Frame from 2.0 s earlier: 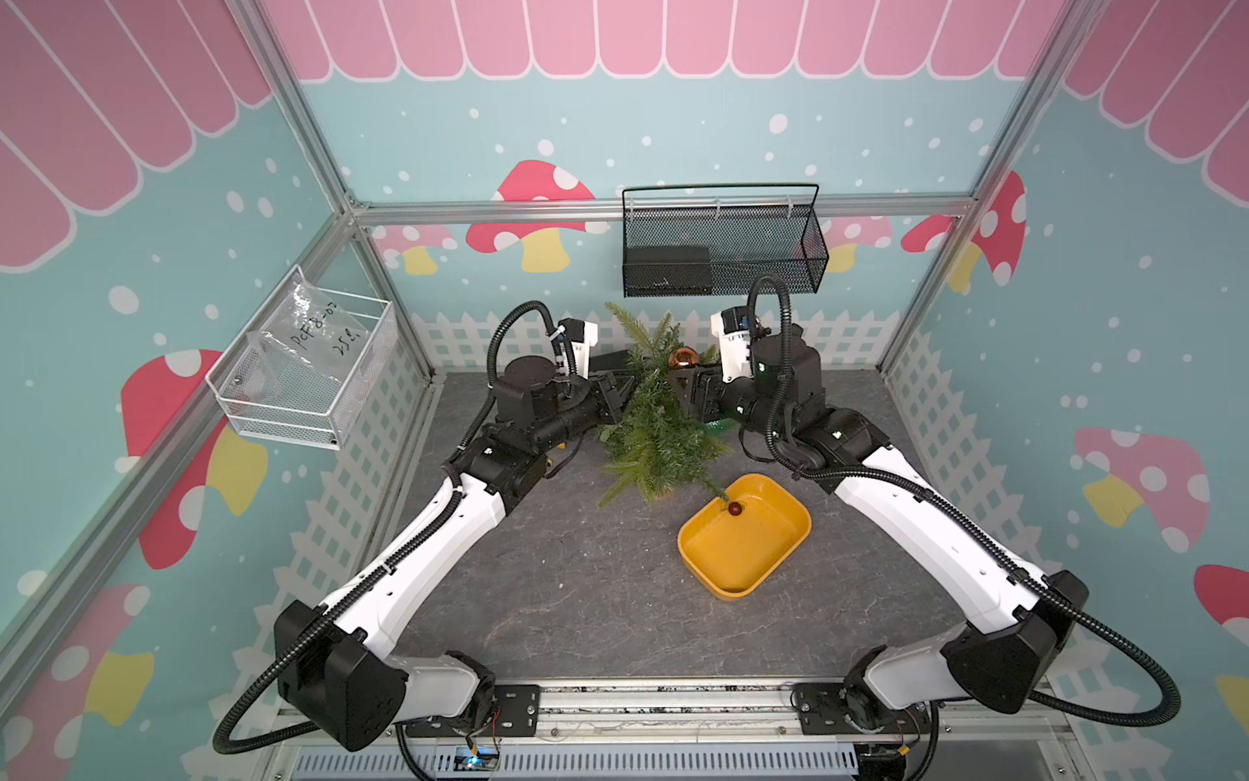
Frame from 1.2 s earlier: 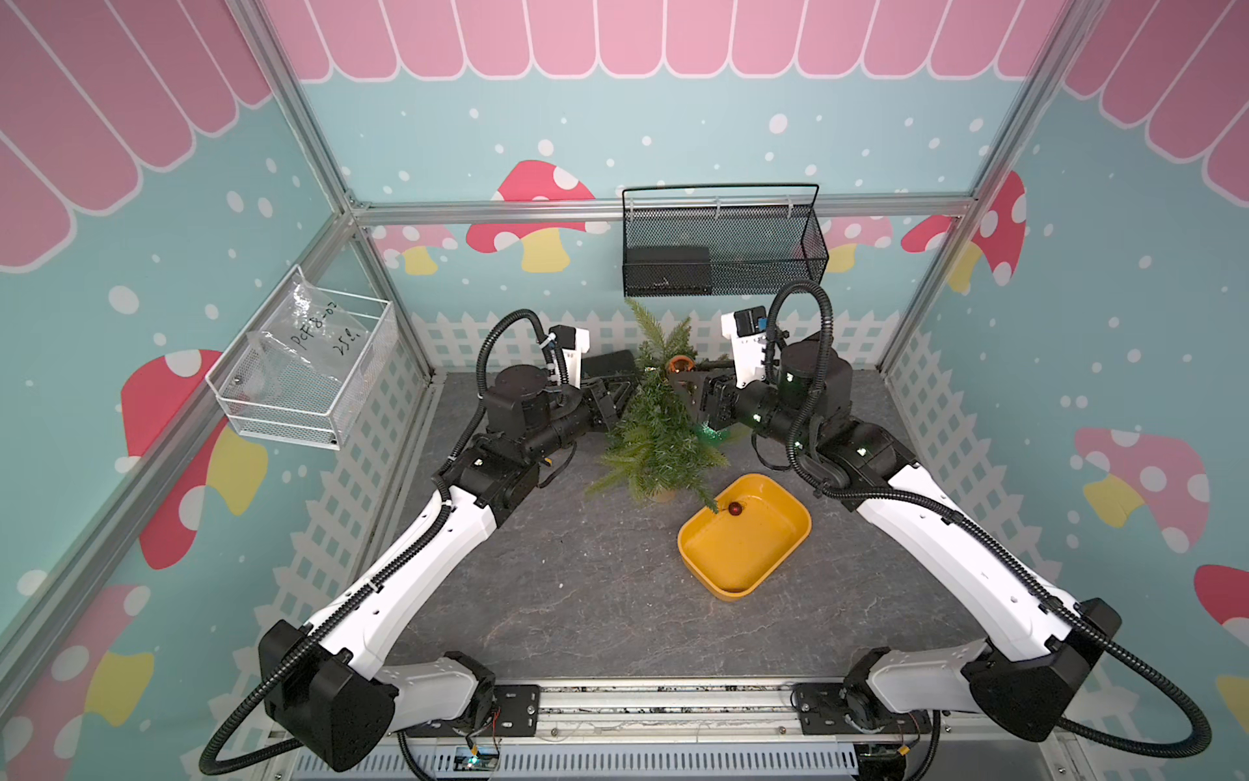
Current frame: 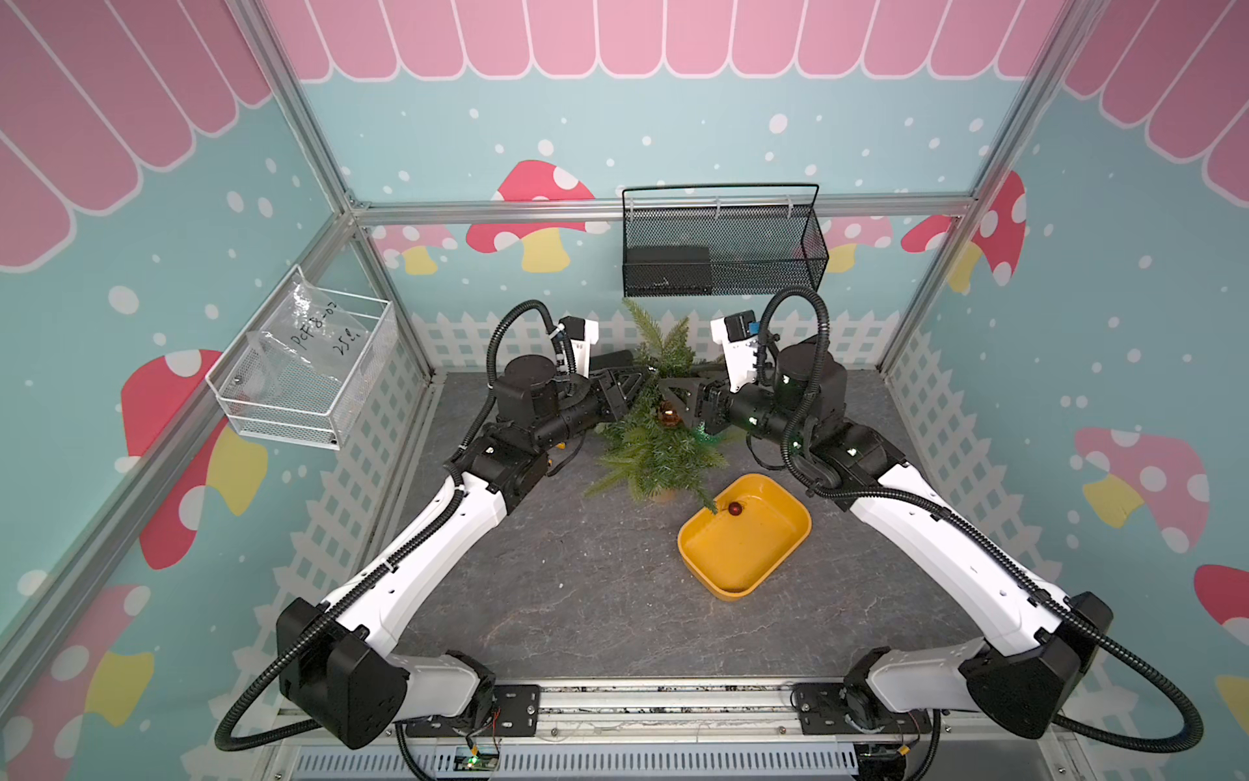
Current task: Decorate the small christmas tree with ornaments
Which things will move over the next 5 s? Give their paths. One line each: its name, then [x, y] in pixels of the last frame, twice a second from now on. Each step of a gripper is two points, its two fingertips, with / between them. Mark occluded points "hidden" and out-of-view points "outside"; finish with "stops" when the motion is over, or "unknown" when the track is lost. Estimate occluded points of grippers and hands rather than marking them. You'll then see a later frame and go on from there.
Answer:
small red ball ornament: [734, 508] [734, 508] [734, 508] hidden hidden hidden hidden hidden hidden [759, 439] [738, 413]
robot's left gripper: [637, 372]/[647, 371] [618, 393]/[632, 392] [629, 483]/[646, 484] [618, 522]/[635, 521] [615, 524]/[632, 523] [615, 525]/[632, 523] [615, 525]/[632, 523] [616, 525]/[632, 523] [619, 498]/[637, 497] [619, 465]/[636, 465] [608, 445]/[623, 444]
robot's right gripper: [661, 383]/[688, 368] [724, 415]/[752, 401] [777, 482]/[802, 483] [750, 504]/[776, 507] [729, 490]/[751, 494] [729, 498]/[750, 501] [735, 501]/[749, 503] [744, 504]/[756, 506] [764, 479]/[777, 480] [755, 444]/[767, 441] [722, 405]/[734, 400]

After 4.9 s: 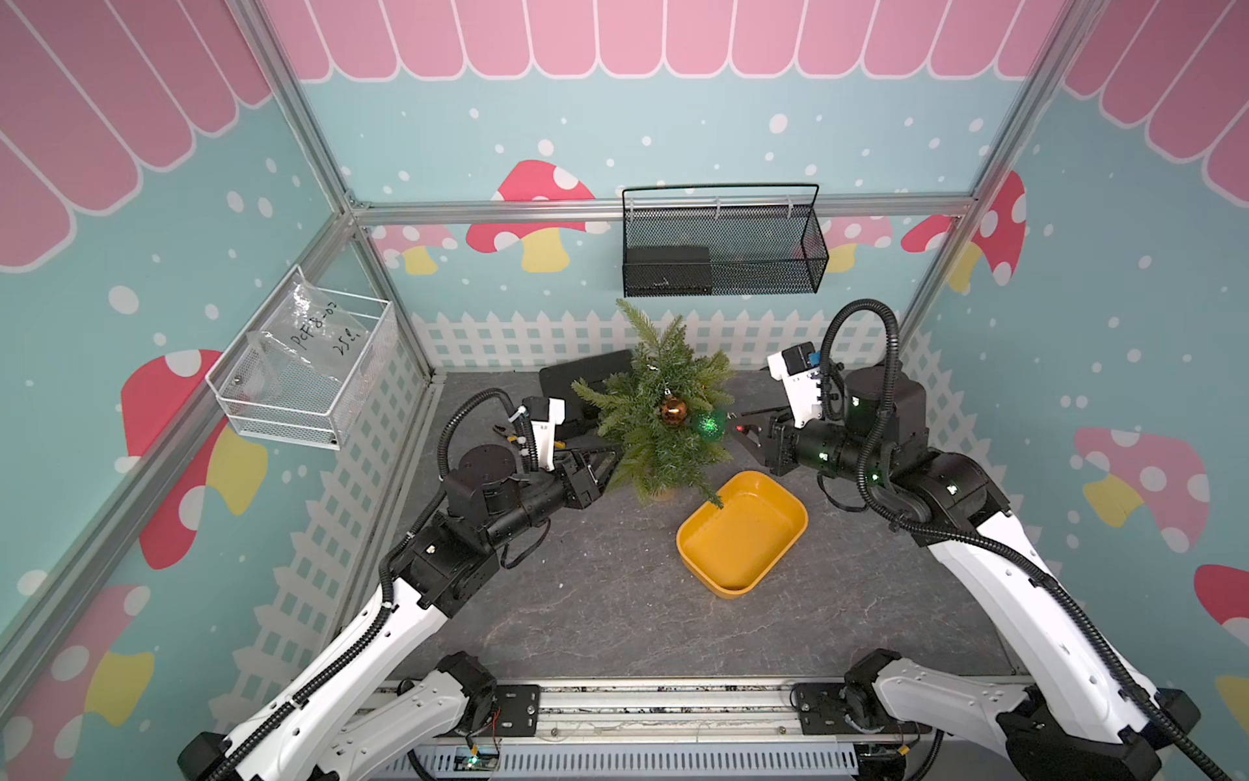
small red ball ornament: [742, 430] [728, 369] [706, 353] [709, 351] [713, 354] [719, 367] [724, 377] [733, 374] [738, 388] [736, 405] [736, 403]
robot's left gripper: [607, 449]/[622, 449] [629, 400]/[644, 400] [662, 372]/[676, 373] [674, 367]/[685, 368] [674, 367]/[685, 368] [674, 367]/[685, 368] [681, 360]/[695, 361] [690, 360]/[705, 360] [685, 371]/[702, 377] [706, 428]/[722, 441] [716, 419]/[725, 425]
robot's right gripper: [729, 422]/[739, 416] [714, 362]/[725, 357] [700, 346]/[710, 343] [704, 342]/[713, 340] [703, 347]/[712, 346] [708, 355]/[717, 354] [708, 371]/[717, 370] [712, 369]/[720, 367] [732, 389]/[739, 384] stops

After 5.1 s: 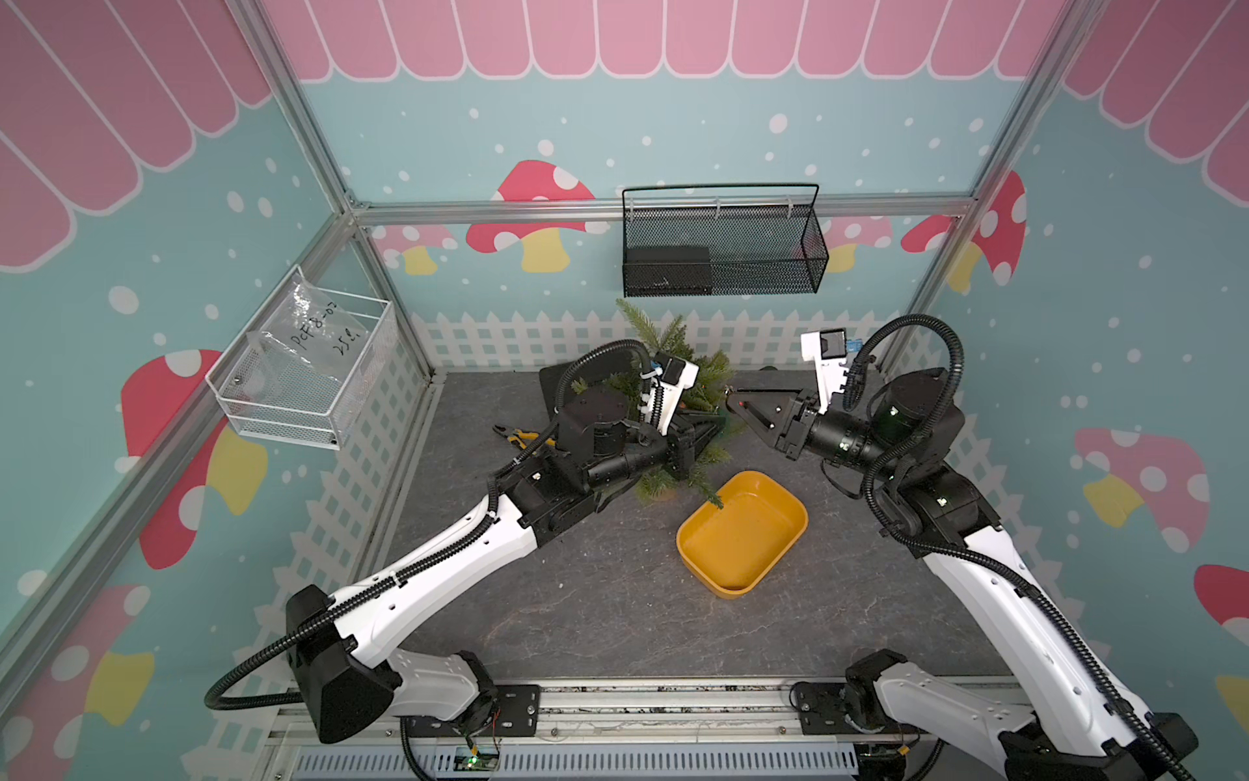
small red ball ornament: [736, 402] [750, 415] [771, 421] [774, 420] [771, 416] [763, 412] [753, 402] [735, 408] [712, 441] [699, 468] [697, 476]
robot's left gripper: [719, 418]/[724, 422] [716, 404]/[716, 404] [728, 416]/[728, 416] [738, 410]/[738, 410] [739, 416]/[739, 416] [733, 398]/[733, 398] [730, 393]/[730, 393] [715, 424]/[715, 424] [686, 467]/[686, 467] [676, 493]/[676, 493] [674, 489]/[674, 489]
robot's right gripper: [730, 397]/[736, 392] [738, 414]/[745, 408] [768, 418]/[781, 410] [766, 419]/[781, 408] [760, 415]/[776, 404] [754, 412]/[770, 402] [743, 399]/[759, 390] [726, 405]/[741, 395] [702, 452]/[713, 441] [696, 476]/[706, 465] [693, 479]/[703, 468]

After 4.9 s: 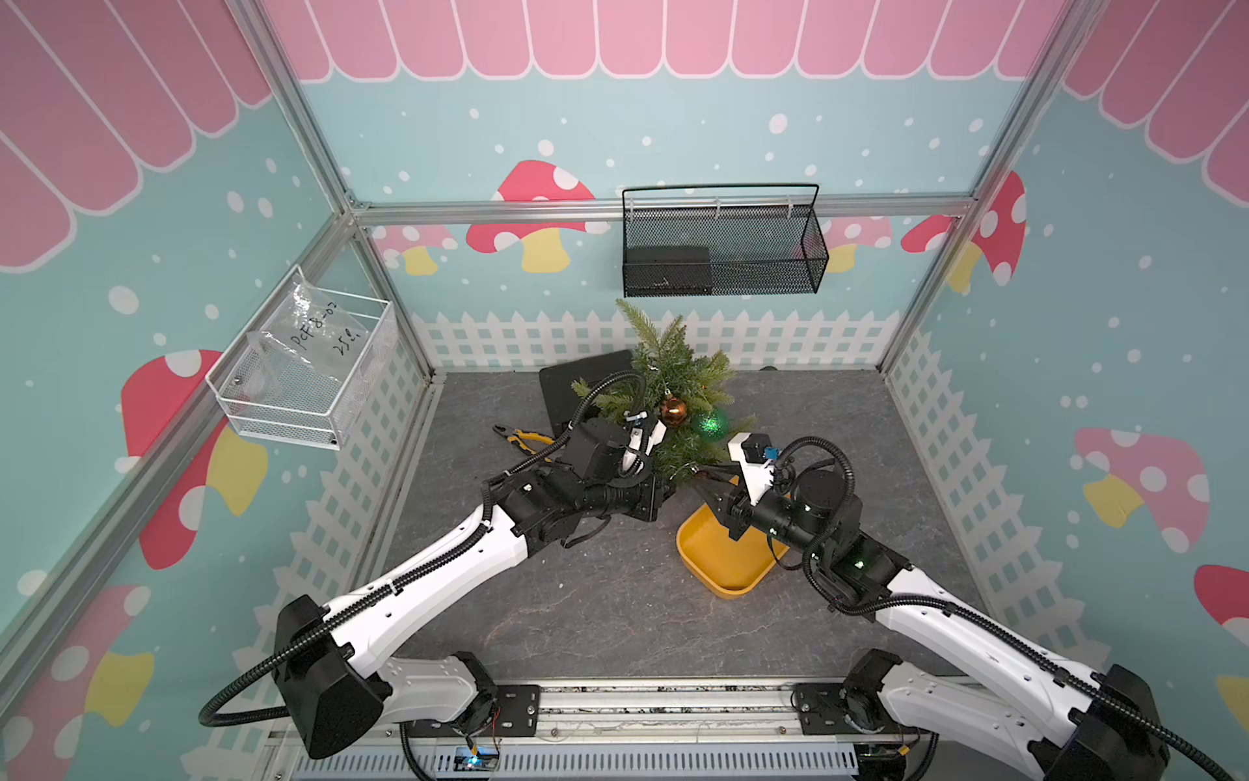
small red ball ornament: [697, 474] [697, 482] [697, 488] [696, 486] [694, 483] [696, 488] [694, 494] [675, 494] stops
robot's left gripper: [674, 487]/[674, 487] [673, 497]/[673, 497] [675, 504]/[675, 504] [674, 494]/[674, 494] [673, 492]/[673, 492] [673, 496]/[673, 496] [671, 495]/[672, 495] [644, 487]/[662, 489] [593, 497]/[636, 502] [542, 536]/[588, 528] [464, 514]/[511, 488]
robot's right gripper: [692, 478]/[703, 467] [692, 486]/[702, 475] [690, 492]/[700, 481] [690, 488]/[700, 478] [686, 485]/[697, 474] [689, 488]/[699, 478] [690, 499]/[703, 485] [696, 503]/[721, 482] [709, 505]/[748, 476] [763, 507]/[813, 497] [869, 470]/[924, 498]

